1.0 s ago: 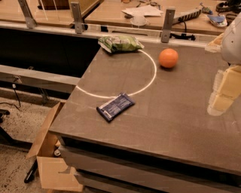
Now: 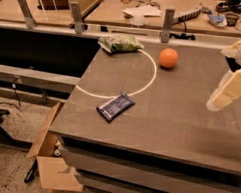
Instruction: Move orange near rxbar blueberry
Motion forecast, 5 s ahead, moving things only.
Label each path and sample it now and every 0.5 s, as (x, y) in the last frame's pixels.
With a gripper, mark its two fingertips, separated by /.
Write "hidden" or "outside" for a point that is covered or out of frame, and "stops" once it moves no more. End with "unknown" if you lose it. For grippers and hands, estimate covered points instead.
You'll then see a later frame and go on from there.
robot gripper: (210, 107)/(223, 52) (210, 98)/(234, 51) (208, 88)/(236, 44) (202, 77)/(235, 41) (192, 73)/(222, 41) (180, 72)/(205, 44) (170, 75)/(190, 47) (163, 71)/(178, 49) (161, 67)/(171, 52) (164, 64)/(174, 48) (165, 67)/(174, 50)

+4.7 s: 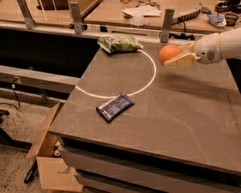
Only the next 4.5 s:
orange: (170, 56) (169, 59) (161, 68) (149, 81) (138, 93) (138, 95) stops
robot gripper: (166, 65)/(175, 49) (165, 68)/(173, 51) (157, 78)/(165, 60) (146, 92)/(153, 72) (135, 105)/(142, 84) (134, 110)/(142, 85) (133, 114)/(142, 86) (137, 118)/(149, 81) (145, 116)/(159, 76) (151, 113)/(168, 72)

